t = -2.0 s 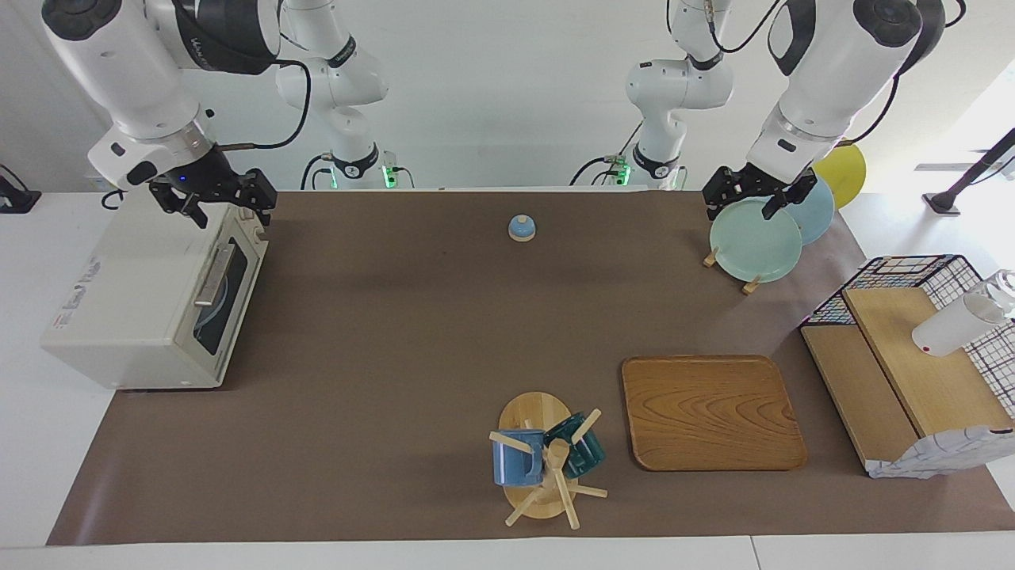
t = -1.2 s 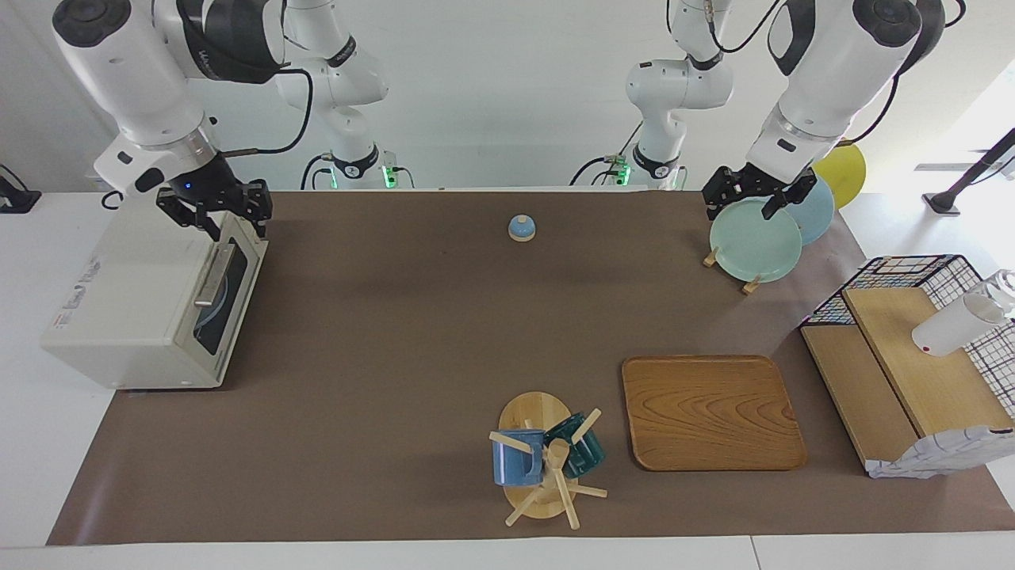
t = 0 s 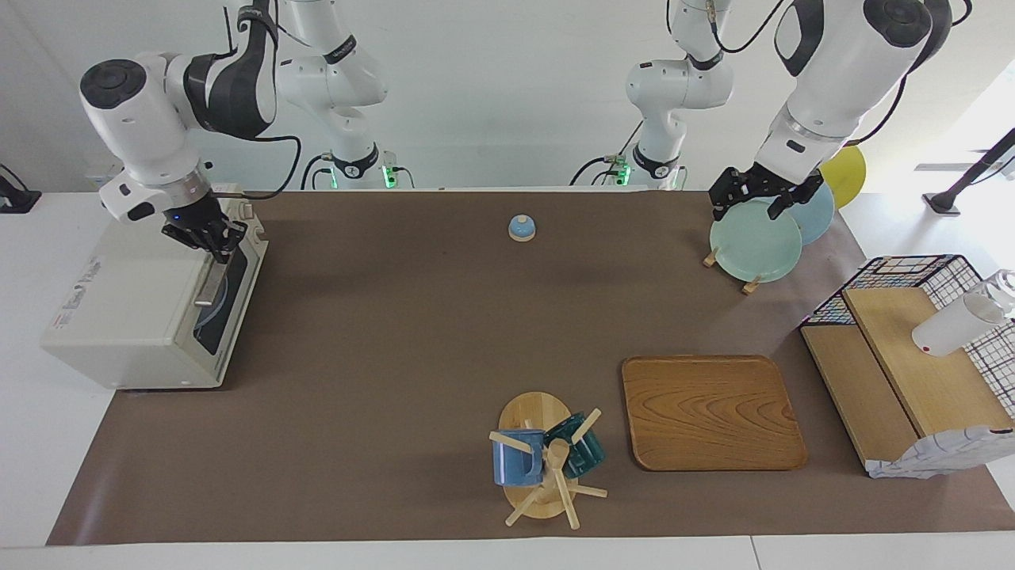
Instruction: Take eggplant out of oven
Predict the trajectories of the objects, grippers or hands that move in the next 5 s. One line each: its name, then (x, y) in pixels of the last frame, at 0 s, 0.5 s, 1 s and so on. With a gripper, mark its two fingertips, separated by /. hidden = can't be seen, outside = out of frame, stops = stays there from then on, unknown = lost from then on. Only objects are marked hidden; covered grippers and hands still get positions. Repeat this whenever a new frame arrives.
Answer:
toaster oven door: (232, 296) (232, 296) (241, 298) (266, 308) (279, 318) stops
light blue plate: (203, 299) (203, 299) (203, 299) (210, 298) (226, 299) (230, 299) (230, 300) (230, 301) (237, 303) (312, 310) (475, 304)
dark purple eggplant: hidden hidden hidden (192, 299) (218, 298) (238, 295) (239, 295) (239, 295) (245, 297) (291, 310) (456, 301)
robot's right gripper: (219, 263)/(220, 263) (223, 265)/(223, 265) (262, 279)/(262, 279) (307, 319)/(308, 319) (321, 326)/(322, 326) (325, 317)/(332, 317) (272, 298)/(292, 299) (272, 300)/(290, 300) (281, 299)/(284, 299) (403, 291)/(404, 291) (521, 302)/(522, 302)

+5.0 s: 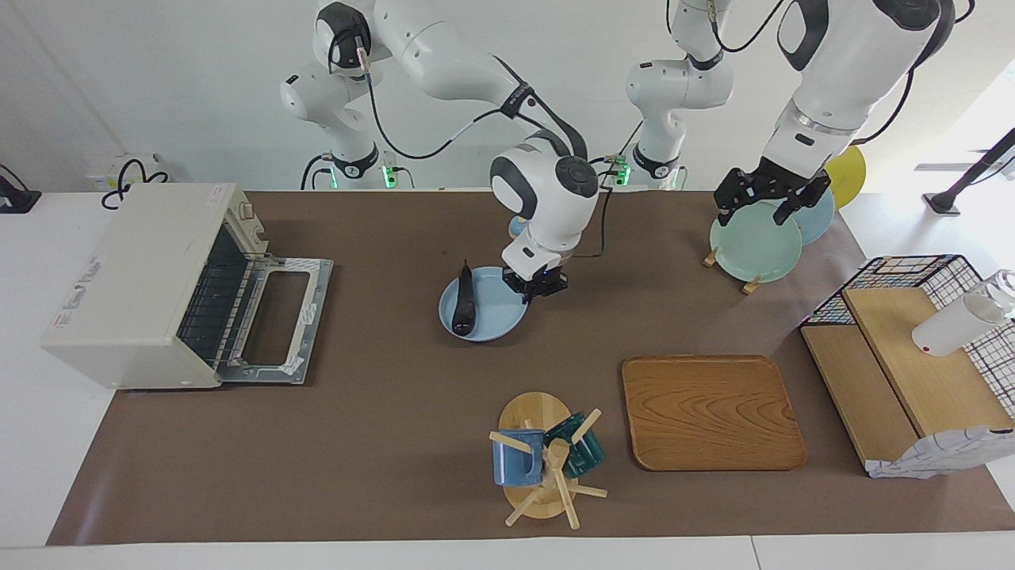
toaster oven door: (279, 318) (279, 318) (279, 318) (279, 318) (279, 318) (279, 318) (262, 308) (241, 297) stops
light blue plate: (482, 304) (519, 303) stops
dark purple eggplant: (463, 301) (500, 298) (509, 302) (515, 305) (519, 307) (515, 306) (513, 307) (512, 307) (512, 307) (527, 311) (595, 327)
robot's left gripper: (725, 222)/(777, 220) (730, 224)/(782, 222) (731, 228)/(783, 226) (722, 236)/(773, 236) (562, 280)/(610, 289) (496, 299)/(538, 310) (494, 307)/(534, 319) (492, 306)/(531, 317) (498, 310)/(527, 318) (517, 317)/(533, 321) (626, 342)/(643, 342)
robot's right gripper: (524, 302)/(525, 302) (562, 304)/(563, 304) (556, 313)/(568, 315) (452, 317)/(453, 317) (364, 329)/(364, 329) (324, 335)/(324, 335) (309, 325)/(309, 325) (240, 287)/(240, 287) (227, 260)/(228, 260) (289, 291)/(290, 291) (276, 289)/(276, 289)

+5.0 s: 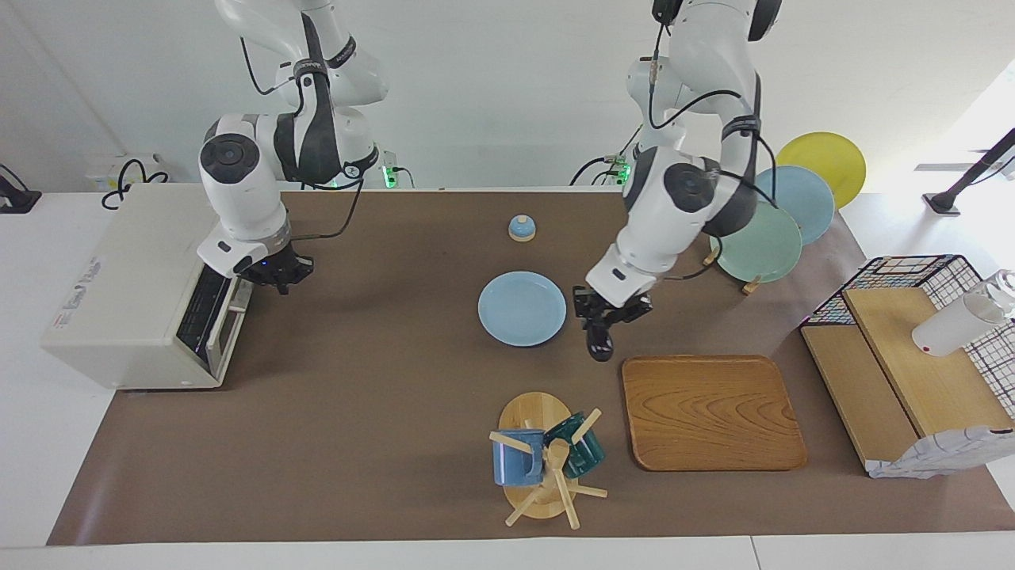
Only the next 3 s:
dark purple eggplant: (598, 328) (702, 387) (721, 406) stops
robot's left gripper: (632, 344)/(650, 344) (710, 402)/(726, 400) (707, 416)/(723, 415) (704, 409)/(746, 406) (744, 313)/(793, 311) (742, 220)/(792, 218) (737, 212)/(788, 209)
robot's right gripper: (275, 289)/(276, 289) (253, 279)/(253, 279) (235, 272)/(235, 272) (237, 264)/(254, 263) (229, 248)/(284, 242) (210, 234)/(268, 229) (202, 224)/(260, 221)

